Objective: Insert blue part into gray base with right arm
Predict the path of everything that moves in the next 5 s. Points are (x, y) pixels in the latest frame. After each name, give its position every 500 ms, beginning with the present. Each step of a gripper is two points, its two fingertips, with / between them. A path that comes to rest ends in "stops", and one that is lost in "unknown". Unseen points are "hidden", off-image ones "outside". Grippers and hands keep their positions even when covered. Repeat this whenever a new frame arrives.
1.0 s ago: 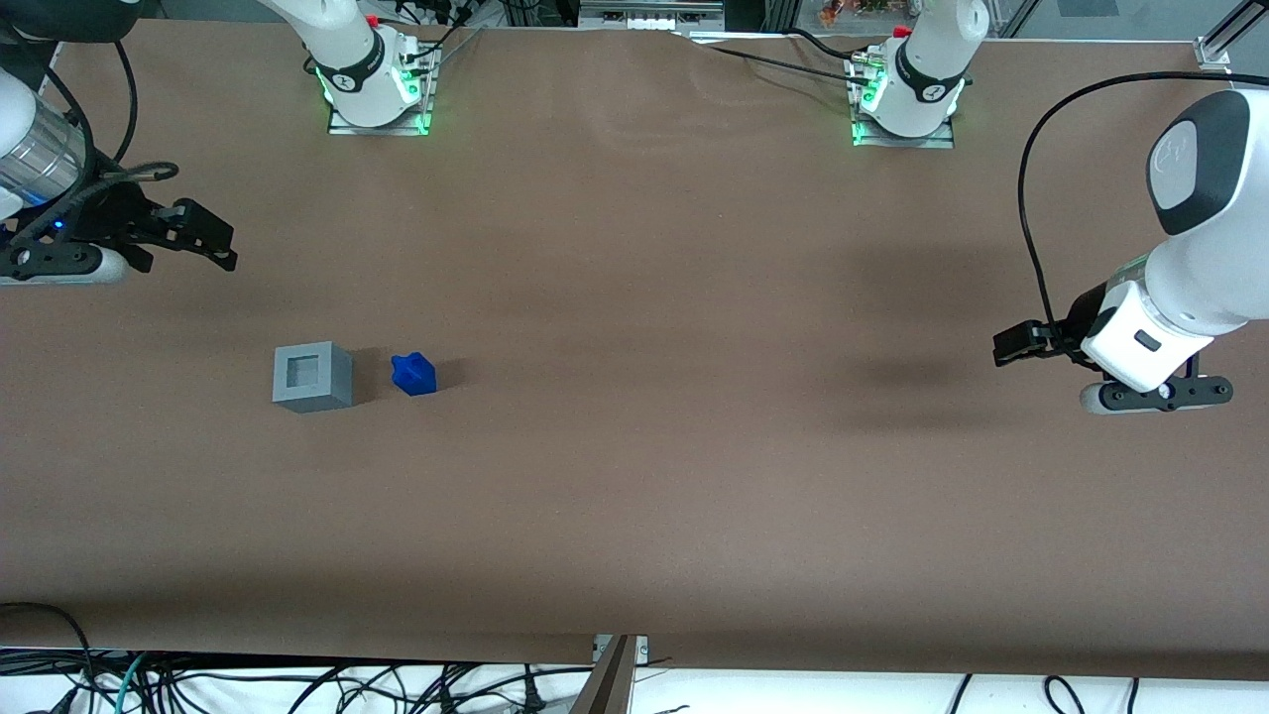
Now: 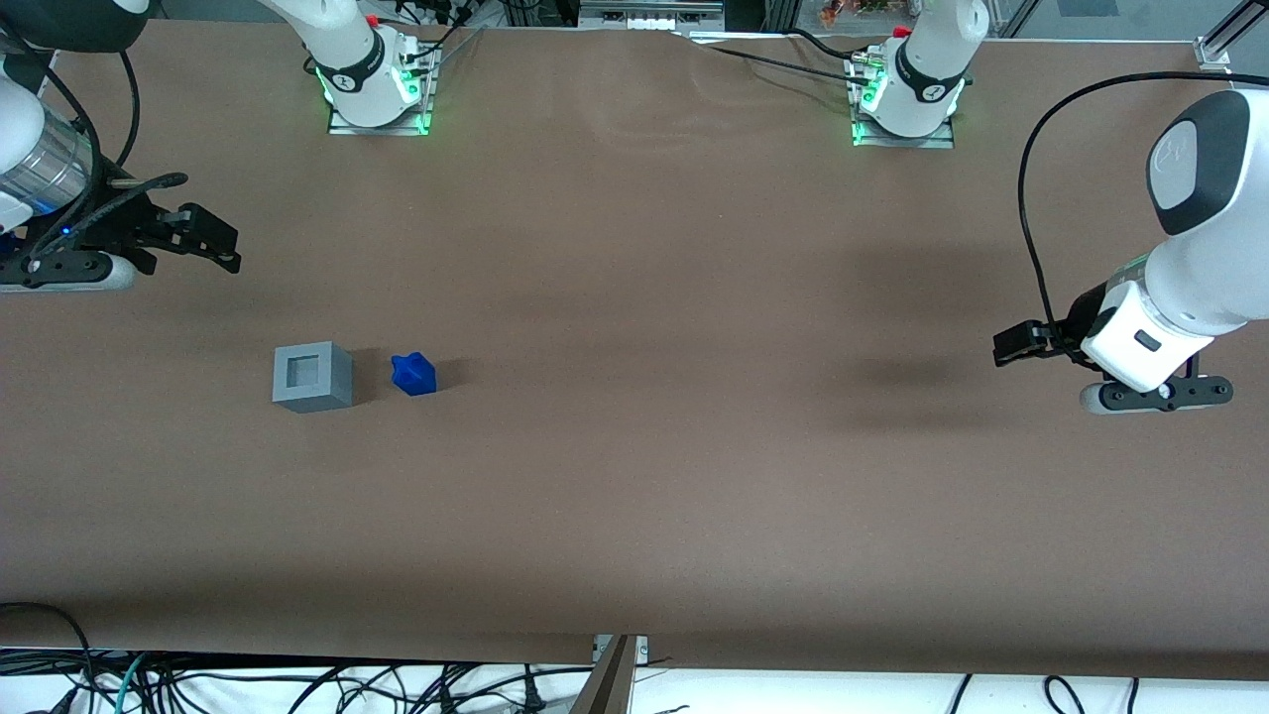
blue part: (414, 373) (414, 373) (414, 373) (414, 373) (414, 373) (414, 373) (414, 373) (415, 373) (419, 375) (359, 372) (275, 365)
gripper: (157, 269)/(234, 266) (157, 265)/(234, 262) (158, 264)/(234, 262) (178, 269)/(253, 265) (320, 330)/(381, 327) (372, 354)/(426, 351) (392, 370)/(444, 366) (395, 372)/(442, 368) (405, 374)/(434, 371) (369, 377)/(398, 373) (251, 364)/(283, 356)

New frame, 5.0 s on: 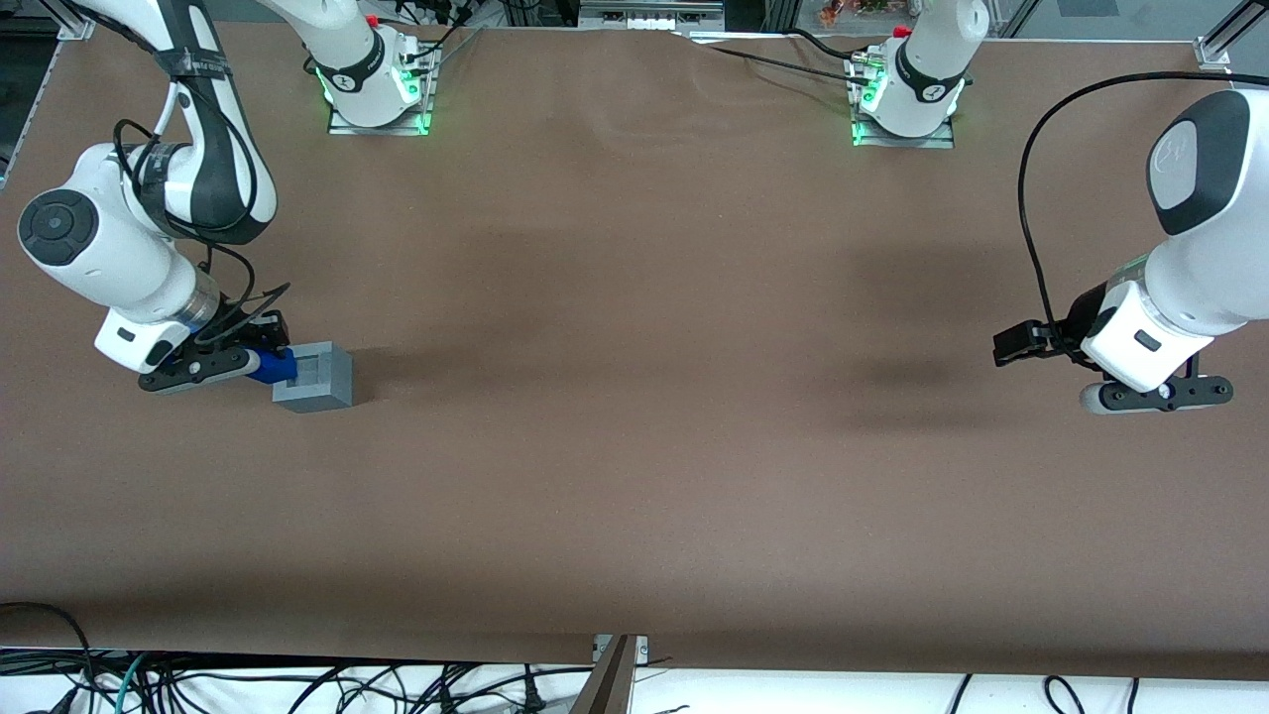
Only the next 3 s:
gripper: (250, 364)/(282, 356) (266, 360)/(297, 351) (272, 361)/(302, 354) (272, 365)/(302, 358) (274, 372)/(304, 366) (250, 382)/(307, 371) (168, 337)/(236, 323)

